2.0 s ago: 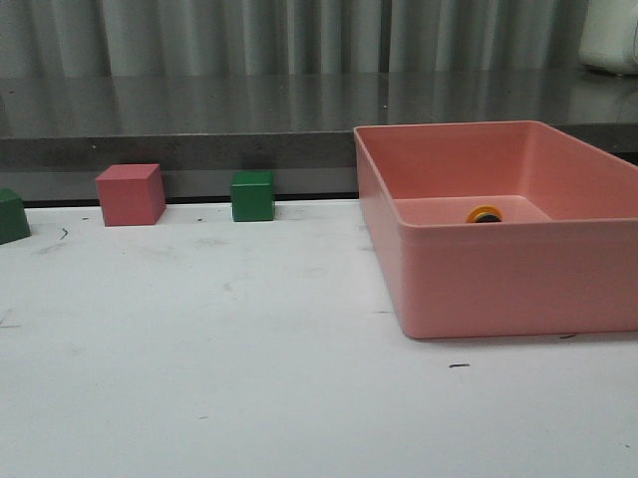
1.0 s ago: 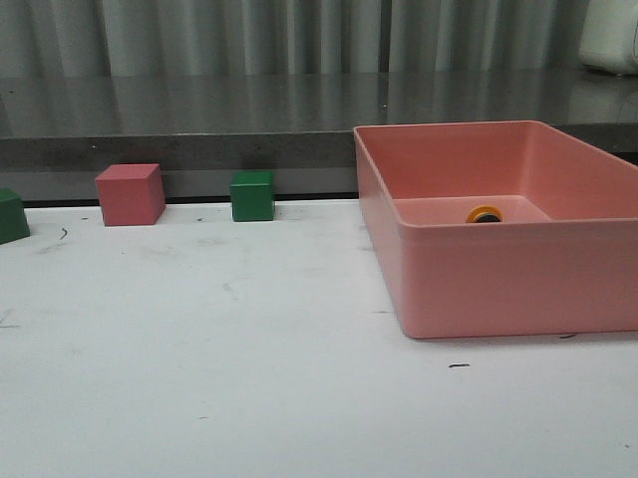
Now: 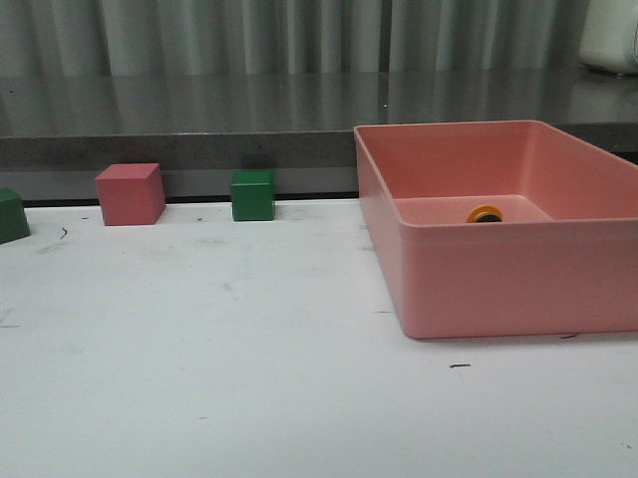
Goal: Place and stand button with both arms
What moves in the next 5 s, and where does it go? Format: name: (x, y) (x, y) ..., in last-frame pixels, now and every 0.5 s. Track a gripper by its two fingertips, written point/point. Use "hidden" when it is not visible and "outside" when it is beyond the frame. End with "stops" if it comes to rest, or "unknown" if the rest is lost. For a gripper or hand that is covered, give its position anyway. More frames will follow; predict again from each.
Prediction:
yellow-capped push button: (491, 236) (491, 236) (491, 236) (491, 236) (491, 236) (491, 236) (499, 238) (513, 140) (306, 128) (211, 160) (208, 222)
robot's right gripper: outside outside outside (550, 76)/(636, 81) (470, 181)/(532, 185) (470, 246)/(527, 251) (478, 251)/(515, 255) (485, 152)/(524, 156) (307, 79)/(352, 85) (168, 223)/(218, 224) (170, 301)/(216, 305)

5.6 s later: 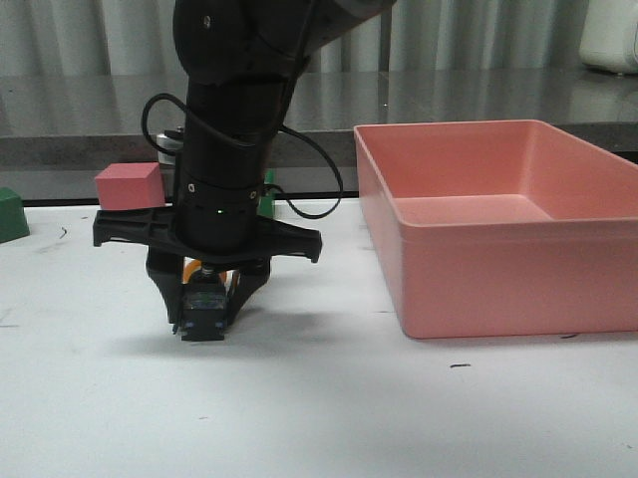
robot's left gripper: outside outside outside outside outside outside outside outside outside outside/(60, 85) (135, 213)/(224, 204)
robot's right gripper: (178, 313)/(223, 316) (165, 304)/(228, 309) (191, 200)/(213, 202) (225, 155)/(225, 155) (356, 10)/(356, 10) outside outside outside outside stops

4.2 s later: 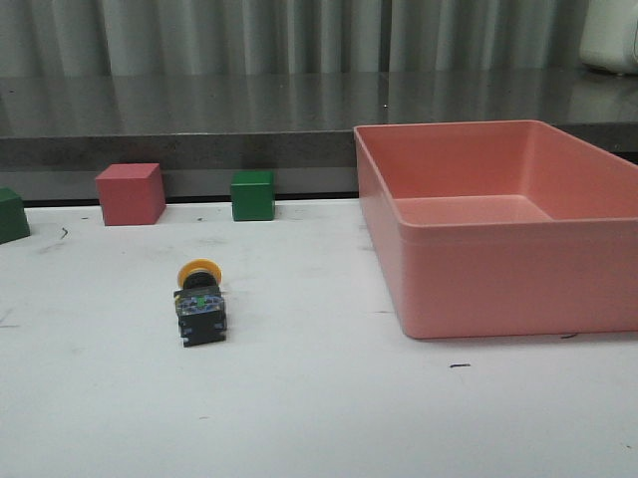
yellow-capped push button: (200, 303) (200, 303) (200, 303) (199, 303) (197, 303) (196, 303) (174, 229) (157, 154) (175, 159) (190, 198) (189, 242)
robot's left gripper: outside (66, 151)/(156, 147) (168, 244)/(254, 235) (158, 300)/(241, 292) (170, 309)/(240, 301) (185, 306)/(225, 302) (167, 233)/(204, 234) (154, 140)/(190, 141) (181, 126)/(213, 132) (190, 193)/(218, 199) (193, 227)/(221, 236)

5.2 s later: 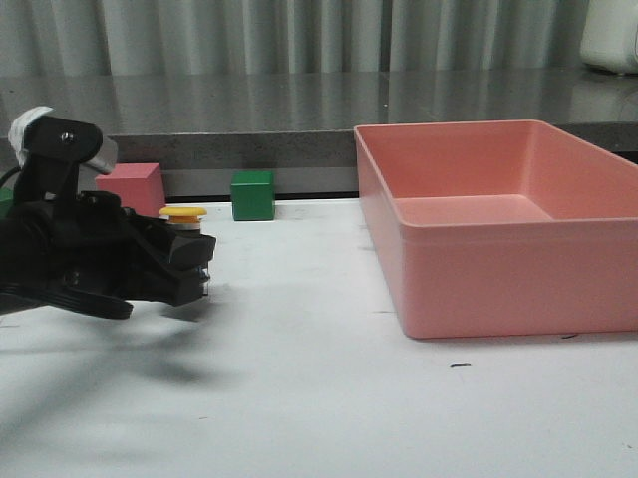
yellow-capped push button: (183, 254) (179, 264) (169, 270) (166, 276) (166, 282) stops
robot's left gripper: (185, 242)/(213, 251) (178, 255)/(207, 265) (168, 265)/(199, 276) (155, 278)/(199, 293) (163, 281)/(208, 299) (157, 214)/(203, 230) (54, 69)/(112, 82) outside outside outside outside

